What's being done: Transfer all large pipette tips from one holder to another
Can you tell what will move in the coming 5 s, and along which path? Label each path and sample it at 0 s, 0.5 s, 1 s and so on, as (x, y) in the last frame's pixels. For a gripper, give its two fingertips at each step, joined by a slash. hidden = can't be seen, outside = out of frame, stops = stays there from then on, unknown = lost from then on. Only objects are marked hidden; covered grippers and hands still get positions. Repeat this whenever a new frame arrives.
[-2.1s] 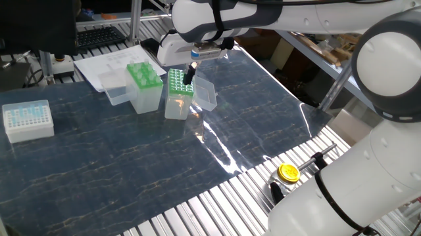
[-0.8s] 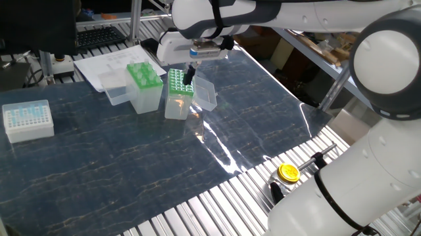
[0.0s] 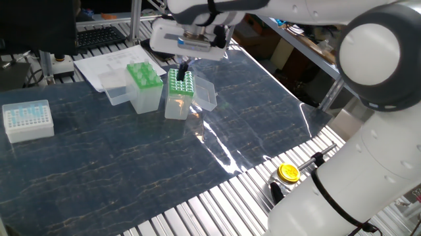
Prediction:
gripper: (179, 80)/(179, 80) (176, 79)/(176, 79) (173, 79)/(173, 79) (172, 79)/(172, 79) (173, 79)/(173, 79) (173, 80)/(173, 80) (166, 76)/(166, 76) (157, 72)/(157, 72) (150, 71)/(150, 71) (146, 71)/(146, 71) (143, 72)/(143, 72)

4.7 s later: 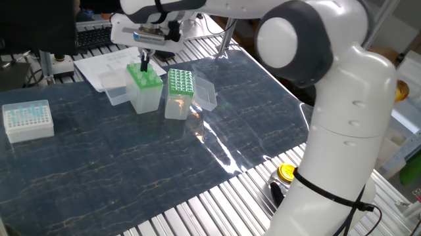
gripper: (143, 71)/(143, 71) (143, 73)/(143, 73) (140, 73)/(140, 73) (142, 74)/(142, 74) (143, 77)/(143, 77) (143, 77)/(143, 77) (143, 77)/(143, 77) (143, 77)/(143, 77) (155, 78)/(130, 77) (154, 81)/(129, 77) (154, 82)/(128, 78)

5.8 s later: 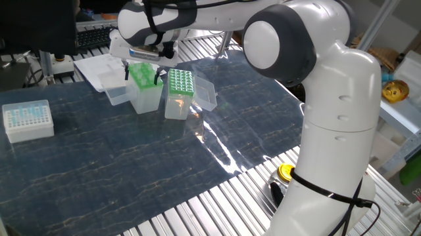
large clear pipette tip: (144, 88) (144, 88) (144, 88) (144, 88) (144, 88) (143, 88) (143, 87) (143, 85) (144, 80) (146, 73) (147, 68)
gripper: (153, 83)/(128, 80) (153, 83)/(128, 79) (153, 84)/(128, 80) (153, 83)/(128, 80) (153, 83)/(128, 80) (153, 83)/(128, 80) (153, 83)/(128, 80) (143, 78)/(141, 78) (144, 73)/(142, 73) (147, 63)/(145, 63) (148, 54)/(146, 54)

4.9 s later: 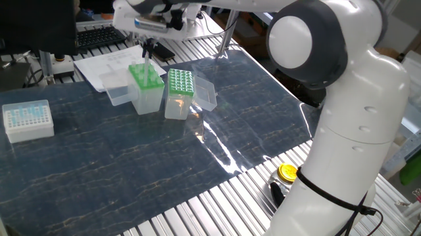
large clear pipette tip: (147, 68) (148, 63) (150, 56) (152, 49) (157, 52) (164, 56) (169, 59) (175, 62) stops
gripper: (148, 57)/(146, 56) (148, 46)/(146, 46) (150, 44)/(147, 44) (153, 42)/(151, 42) (158, 44)/(156, 44) (163, 47)/(161, 46) (172, 51)/(170, 51) (175, 53)/(173, 53) stops

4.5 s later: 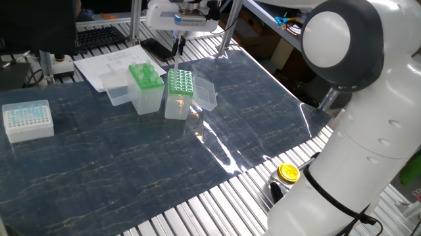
large clear pipette tip: (176, 64) (176, 63) (176, 63) (175, 65) (174, 68) (174, 72) (174, 76) (173, 82) (173, 87) stops
gripper: (178, 55)/(176, 55) (178, 54)/(176, 54) (178, 54)/(176, 54) (178, 55)/(176, 55) (175, 59)/(174, 59) (174, 66)/(172, 66) (175, 67)/(173, 67) (175, 67)/(173, 68) (175, 67)/(173, 68) (175, 67)/(173, 68) (185, 67)/(160, 68)

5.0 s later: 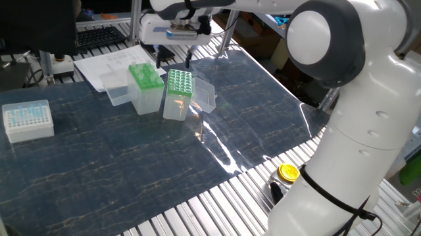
gripper: (184, 68)/(159, 68) (180, 69)/(154, 67) (171, 73)/(145, 69) (162, 73)/(137, 67) (158, 73)/(133, 66) (154, 74)/(130, 65) (151, 73)/(128, 64) (146, 74)/(124, 64) (145, 76)/(123, 66) (145, 78)/(123, 68) (146, 80)/(124, 70)

